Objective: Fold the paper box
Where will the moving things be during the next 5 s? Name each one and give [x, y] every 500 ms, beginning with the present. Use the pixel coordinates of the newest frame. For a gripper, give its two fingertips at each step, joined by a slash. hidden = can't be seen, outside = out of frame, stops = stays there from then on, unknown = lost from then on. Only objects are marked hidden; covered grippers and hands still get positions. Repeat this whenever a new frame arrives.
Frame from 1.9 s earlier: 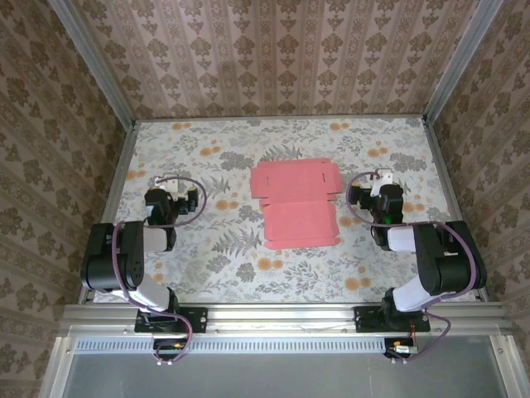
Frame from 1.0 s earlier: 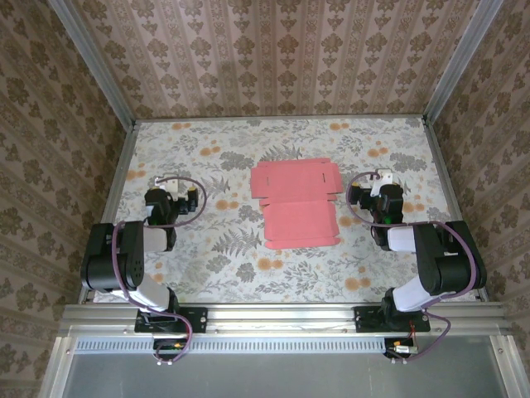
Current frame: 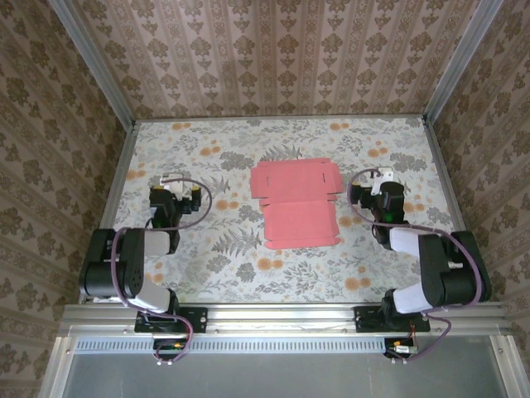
pink and white paper box: [297, 201] [297, 201] [297, 201] [297, 202] [277, 212] stops
robot's left gripper: [164, 186]/[193, 187] [178, 171]/[208, 171] [213, 198]/[238, 193] [222, 198]/[245, 191] [224, 190]/[246, 183] [220, 196]/[241, 191] [223, 194]/[245, 188] [224, 194]/[246, 188] [229, 196]/[246, 190] stops
robot's right gripper: [355, 183]/[384, 183] [343, 178]/[372, 181] [312, 204]/[336, 209] [298, 227]/[323, 231] [279, 241]/[303, 242] [285, 232]/[309, 234] [302, 206]/[325, 214] [293, 191]/[315, 198] stops

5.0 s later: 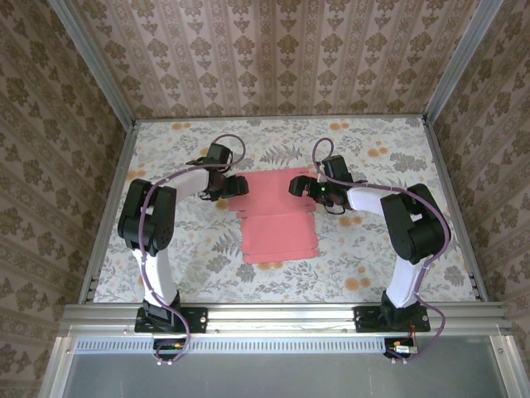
pink and white paper box: [276, 214] [276, 213] [277, 211] [269, 210] [233, 211] [203, 211] [234, 211] [244, 213] stops
robot's left gripper: [225, 195]/[244, 191] [232, 194]/[247, 190] [239, 194]/[249, 191] [240, 188]/[244, 187] [219, 180]/[221, 180] [194, 168]/[198, 168] [268, 180]/[274, 183] [274, 186]/[291, 192] [228, 181]/[244, 179] [222, 192]/[236, 191] [218, 198]/[232, 196]
robot's right gripper: [292, 189]/[313, 196] [291, 188]/[312, 196] [291, 188]/[312, 195] [291, 188]/[312, 195] [295, 193]/[316, 200] [312, 194]/[336, 200] [332, 200]/[357, 207] [332, 203]/[356, 209] [306, 208]/[326, 211] [292, 201]/[306, 205] [287, 203]/[298, 206]

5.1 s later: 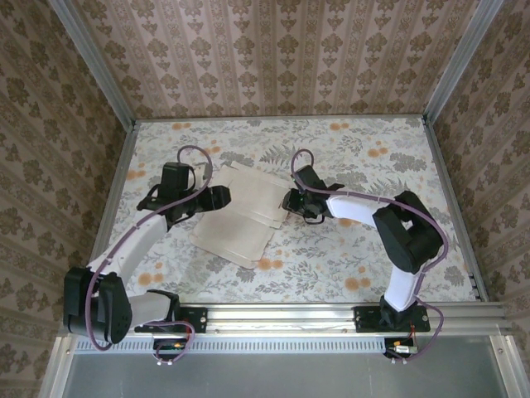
pink and white paper box: [244, 214] [244, 214] [255, 217] [272, 223] stops
robot's left gripper: [216, 197]/[229, 195] [212, 197]/[225, 194] [209, 196]/[221, 192] [218, 210]/[231, 207] [225, 215]/[240, 211] [229, 218]/[244, 215] [230, 219]/[245, 216] [238, 216]/[252, 213] [247, 218]/[260, 216] [243, 213]/[257, 210] [221, 188]/[235, 187]
robot's right gripper: [287, 204]/[296, 207] [287, 205]/[292, 206] [299, 200]/[301, 201] [313, 201]/[321, 203] [297, 214]/[302, 214] [288, 243]/[288, 243] stops

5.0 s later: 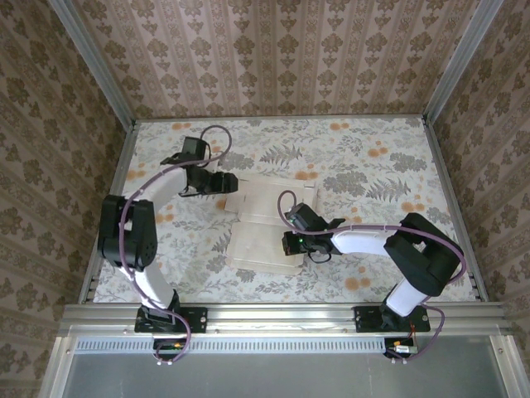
pink and white paper box: [269, 222] [269, 222] [269, 222] [268, 222] [271, 220] [273, 218] [275, 216] [277, 215] [279, 217] [281, 225] [283, 233]
robot's left gripper: [220, 189]/[235, 188] [227, 191]/[238, 189] [227, 191]/[238, 189] [231, 192]/[237, 191] [236, 191]/[236, 191] [239, 179]/[239, 178] [244, 187]/[246, 187] [241, 195]/[243, 196] [243, 200]/[246, 201] [247, 207]/[250, 208] [250, 213]/[253, 214]
robot's right gripper: [285, 245]/[286, 245] [285, 245]/[286, 245] [285, 245]/[286, 245] [284, 245]/[285, 245] [284, 245]/[285, 245] [282, 251]/[282, 251] [275, 259]/[276, 259] [273, 258]/[274, 258] [272, 260]/[272, 260] [271, 260]/[272, 260] [279, 217]/[279, 216]

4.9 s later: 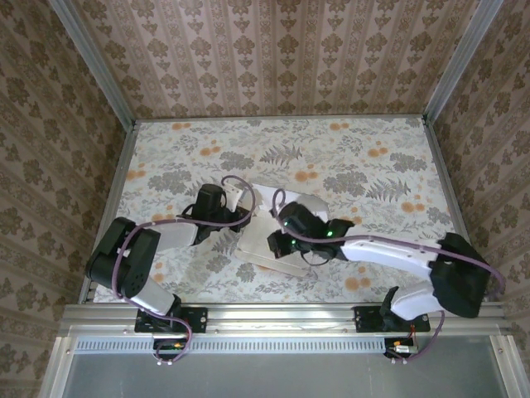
pink and white paper box: [282, 230] [286, 240] [287, 243] [287, 247] [287, 249] [287, 252] stops
robot's left gripper: [248, 212]/[251, 214] [255, 214]/[258, 216] [261, 217]/[263, 219] [264, 218]/[266, 220] [266, 216]/[268, 218] [267, 218]/[270, 220] [266, 220]/[271, 224] [248, 196]/[254, 199] [257, 186]/[263, 188] [266, 193]/[271, 197] [270, 199]/[275, 203]
robot's right gripper: [270, 242]/[271, 242] [288, 189]/[293, 187] [282, 199]/[292, 194] [271, 194]/[282, 190] [286, 216]/[294, 211] [295, 220]/[296, 219] stops

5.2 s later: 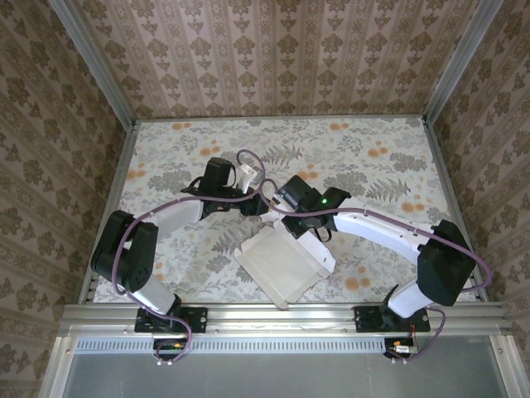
pink and white paper box: [286, 254] [288, 255] [299, 257] [310, 257] [319, 248] [320, 249] [317, 256] [309, 265] [304, 265] [302, 265] [306, 271]
robot's left gripper: [268, 201]/[273, 205] [272, 206]/[274, 208] [275, 212]/[275, 212] [276, 214]/[276, 214] [278, 217]/[278, 217] [279, 218]/[279, 218] [281, 215]/[281, 215] [281, 215]/[282, 215] [283, 214]/[283, 214] [285, 216]/[285, 216] [290, 219]/[290, 219]
robot's right gripper: [292, 223]/[294, 221] [289, 224]/[295, 219] [288, 210]/[296, 206] [291, 201]/[299, 199] [294, 194]/[302, 194] [293, 199]/[300, 198] [297, 211]/[304, 209] [294, 216]/[301, 214] [296, 216]/[304, 215] [295, 215]/[303, 215] [292, 211]/[299, 211]

